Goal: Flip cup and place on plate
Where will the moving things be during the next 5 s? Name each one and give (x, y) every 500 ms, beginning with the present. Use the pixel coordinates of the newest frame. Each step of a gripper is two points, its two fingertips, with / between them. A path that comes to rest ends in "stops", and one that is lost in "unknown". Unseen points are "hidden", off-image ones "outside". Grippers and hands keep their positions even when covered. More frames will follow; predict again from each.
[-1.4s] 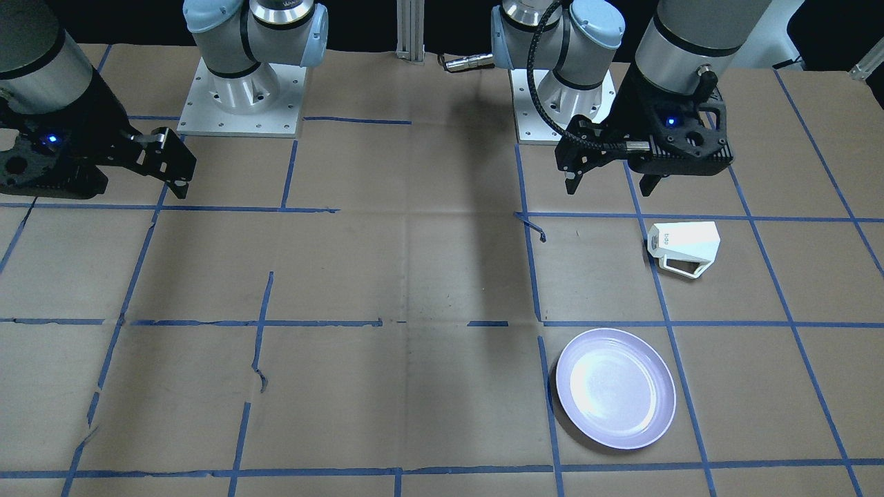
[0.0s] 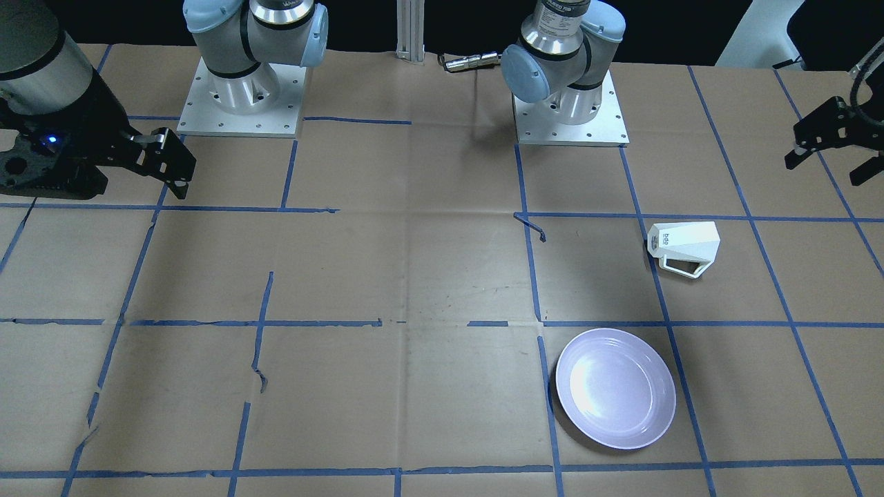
white faceted cup: (684, 246) (684, 246) (684, 246) (684, 246) (691, 242) (700, 238) (701, 246) (678, 293) (654, 339) (636, 367) (627, 365)
robot's left gripper: (846, 182)/(786, 167) (848, 213)/(804, 191) (786, 244)/(762, 217) (726, 242)/(715, 215) (701, 237)/(697, 218) (707, 226)/(706, 224) (720, 213)/(719, 212) (690, 239)/(688, 238) (642, 310)/(640, 309) (622, 344)/(620, 343) (604, 345)/(602, 344)

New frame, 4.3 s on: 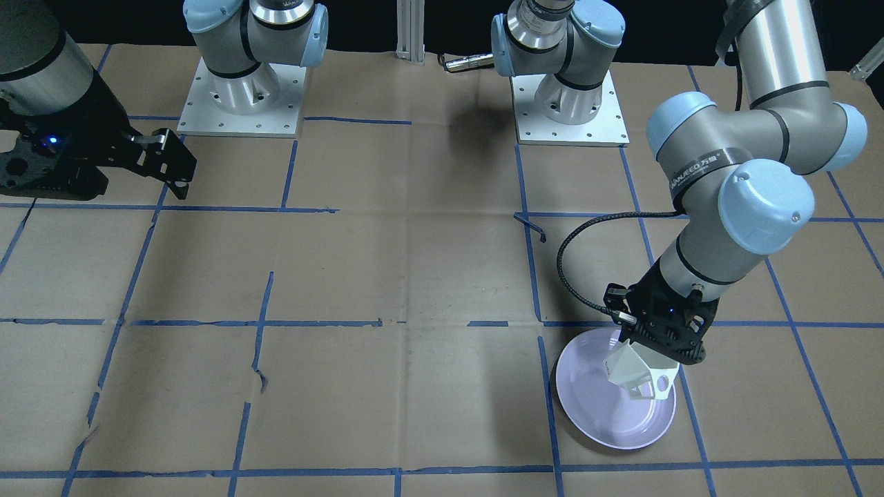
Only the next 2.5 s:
white faceted cup: (639, 367) (630, 366) (621, 364) stops
robot's left gripper: (627, 337)/(624, 336) (612, 346)/(610, 345) (605, 350)/(590, 343) (630, 337)/(580, 319) (627, 254)/(562, 240) (627, 202)/(559, 190)

